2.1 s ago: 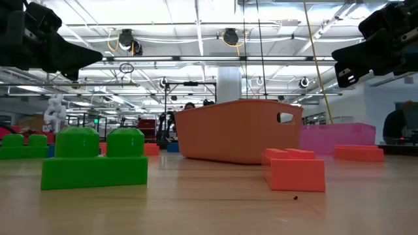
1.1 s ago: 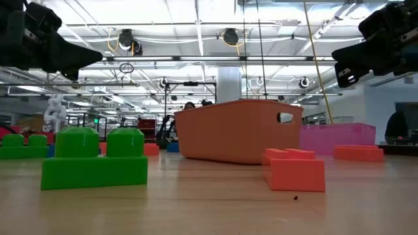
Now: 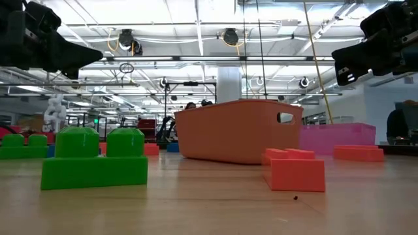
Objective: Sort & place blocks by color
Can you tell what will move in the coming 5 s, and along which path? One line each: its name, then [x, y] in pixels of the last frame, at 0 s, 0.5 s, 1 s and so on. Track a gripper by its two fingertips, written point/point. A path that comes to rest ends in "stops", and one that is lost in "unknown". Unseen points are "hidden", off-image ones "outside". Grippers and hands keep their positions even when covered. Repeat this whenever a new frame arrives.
green two-stud block: [24, 148] [24, 148] [24, 148] [24, 148] [24, 148] [24, 148] [70, 119] [128, 83] [189, 63] [211, 97] hidden
robot's left gripper: [103, 55]/[102, 54] [102, 48]/[101, 47] [107, 67]/[107, 67] [107, 77]/[110, 75] [52, 114]/[52, 115] [38, 123]/[41, 128] [12, 154]/[19, 160] [88, 123]/[92, 121] [194, 74]/[198, 69] [209, 106]/[213, 104] [192, 105]/[201, 102]

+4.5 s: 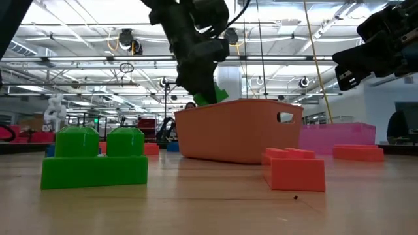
red-orange block: [146, 149] [146, 149] [146, 149] [146, 149] [148, 148] [152, 134] [136, 91] [61, 65] [1, 44] hidden hidden
orange plastic basket: [239, 131] [239, 131] [239, 131] [239, 131] [230, 128] stops
robot's left gripper: [209, 106]/[213, 104] [192, 105]/[201, 102] [143, 111]/[150, 113] [141, 134]/[151, 135] [139, 154]/[147, 156] [145, 140]/[150, 142] [145, 86]/[149, 84] [74, 46]/[76, 40] outside outside [61, 103]/[65, 103]
robot's right gripper: [338, 66]/[338, 66] [338, 67]/[338, 67] [338, 70]/[338, 71] [338, 71]/[338, 71] [338, 71]/[338, 71] [338, 71]/[338, 71] [338, 73]/[338, 73] [337, 66]/[336, 67] [336, 64]/[336, 64] [335, 59]/[335, 59] [329, 55]/[329, 55]

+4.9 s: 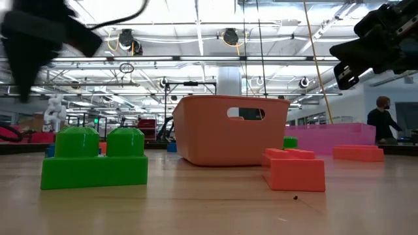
blue block: [72, 153] [72, 153] [72, 153] [87, 140] [145, 92] [214, 50] [243, 49] [269, 50] [274, 61] [276, 55] [277, 63]
robot's left gripper: [31, 99]/[31, 103] [92, 112]/[96, 106] [80, 141]/[84, 143] [94, 154]/[95, 156] [153, 97]/[156, 94] [229, 15]/[233, 7] [256, 29]/[261, 22] [267, 40]/[273, 34] [271, 51]/[278, 45] [274, 46]/[281, 39] [271, 54]/[279, 47]
robot's right gripper: [334, 58]/[334, 58] [327, 82]/[326, 84] [328, 81]/[321, 89] [328, 79]/[321, 87] [324, 80]/[318, 87] [312, 43]/[310, 51] [299, 58]/[300, 63] [284, 56]/[289, 62] [278, 54]/[283, 61] [273, 57]/[279, 63] [276, 68]/[279, 69]

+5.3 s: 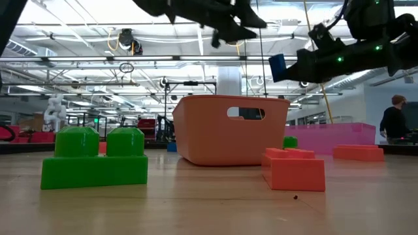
blue block: [278, 68] [292, 101] hidden hidden hidden hidden hidden hidden hidden hidden hidden
blue block: hidden hidden hidden hidden hidden hidden hidden hidden hidden [274, 98] [297, 105]
robot's left gripper: [255, 33]/[264, 24] [214, 55]/[221, 51] [184, 77]/[192, 77] [178, 106]/[185, 106] [186, 97]/[192, 97] [179, 86]/[185, 86] [171, 93]/[176, 94] [165, 102]/[171, 103] [167, 102]/[172, 102] [168, 101]/[173, 102] [182, 101]/[189, 101]
robot's right gripper: [280, 75]/[282, 75] [296, 104]/[300, 103] [292, 104]/[307, 102] [275, 87]/[287, 92] [261, 65]/[270, 68] [254, 98]/[263, 100] [256, 127]/[265, 126] [254, 145]/[264, 142] [260, 148]/[264, 145] [267, 116]/[269, 114] [311, 95]/[314, 92]

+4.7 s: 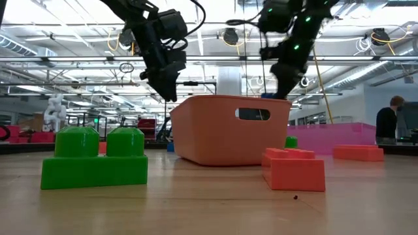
blue block: [274, 98] [313, 110] hidden hidden hidden hidden hidden hidden hidden hidden hidden
green two-stud block: [285, 148] [285, 148] [285, 148] [285, 148] [285, 148] [286, 148] [288, 148] [295, 147] [297, 144] [295, 147] [293, 149]
robot's left gripper: [170, 100]/[176, 101] [183, 100]/[190, 100] [186, 98]/[193, 98] [186, 99]/[192, 99] [205, 86]/[210, 84] [209, 76]/[213, 72] [209, 76]/[213, 73] [207, 79]/[211, 76] [207, 81]/[210, 77] stops
robot's right gripper: [283, 96]/[285, 94] [321, 110]/[324, 107] [327, 120]/[333, 115] [310, 112]/[309, 111] [306, 113]/[294, 110] [306, 140]/[290, 134] [300, 139]/[287, 136] [300, 139]/[295, 138] [297, 127]/[294, 126] [296, 107]/[296, 106] [292, 106]/[289, 106]

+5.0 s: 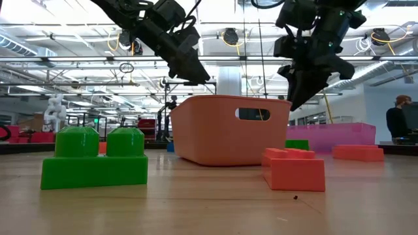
green two-stud block: [293, 149] [293, 149] [293, 149] [282, 126] [255, 81] hidden hidden hidden hidden hidden hidden
robot's left gripper: [205, 82]/[209, 78] [204, 84]/[208, 80] [212, 74]/[215, 70] [194, 59]/[197, 55] [182, 49]/[185, 44] [182, 51]/[184, 46] [181, 54]/[184, 49] [180, 57]/[183, 52] [181, 45]/[183, 39] [186, 33]/[187, 27] [186, 38]/[187, 31]
robot's right gripper: [292, 106]/[289, 106] [299, 137]/[288, 131] [295, 145]/[289, 140] [282, 127]/[282, 127] [254, 70]/[254, 70] [238, 84]/[238, 84] [242, 88]/[241, 89] [309, 104]/[311, 106] [351, 114]/[358, 114] [354, 136]/[363, 137] [370, 155]/[376, 154]

